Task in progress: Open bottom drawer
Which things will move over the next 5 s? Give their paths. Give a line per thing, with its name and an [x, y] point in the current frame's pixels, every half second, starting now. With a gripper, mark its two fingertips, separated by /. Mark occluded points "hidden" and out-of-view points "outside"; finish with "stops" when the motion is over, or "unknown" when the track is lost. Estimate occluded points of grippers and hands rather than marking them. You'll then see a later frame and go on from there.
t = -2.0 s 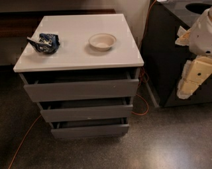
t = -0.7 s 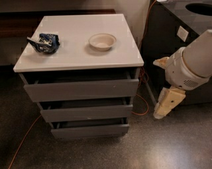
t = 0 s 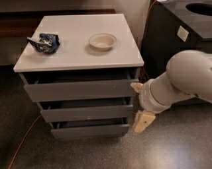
robot gripper: [131, 84]/[136, 131] [123, 97]/[128, 141] [118, 106]/[124, 148] [116, 108]/[121, 149] [110, 112]/[114, 150] [106, 117]/[109, 151] [104, 120]/[109, 152] [100, 124]/[106, 154] [99, 127]/[106, 155] [100, 127]/[107, 155] [103, 126]/[109, 152]

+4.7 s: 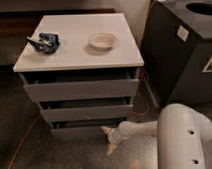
gray drawer: [90, 119] [90, 119] [90, 119] [90, 119] [90, 119] [90, 121] [90, 121] [90, 123] [89, 124] [89, 125] [89, 126]
robot gripper: [101, 127]/[108, 155] [103, 125]/[109, 151] [105, 123]/[110, 149] [106, 122]/[109, 146] [106, 124]/[107, 138] [106, 126]/[107, 134] [106, 128]/[106, 133] [105, 130]/[106, 135] [105, 131]/[106, 137] [105, 133]/[105, 138] [105, 134]/[105, 139]

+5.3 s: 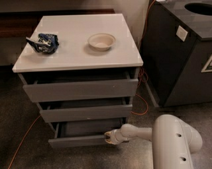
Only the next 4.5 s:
gray drawer: [89, 127] [89, 127] [89, 128] [89, 130] [89, 131] [89, 133] [89, 135] [88, 141] [88, 143] [88, 144]
robot gripper: [104, 134]/[105, 140] [104, 135]/[105, 140] [104, 136]/[105, 142] [104, 138]/[105, 144] [104, 140]/[105, 146] [104, 142]/[105, 149] [104, 145]/[105, 151] [104, 152]/[105, 158] [104, 155]/[105, 162] [104, 156]/[105, 163]

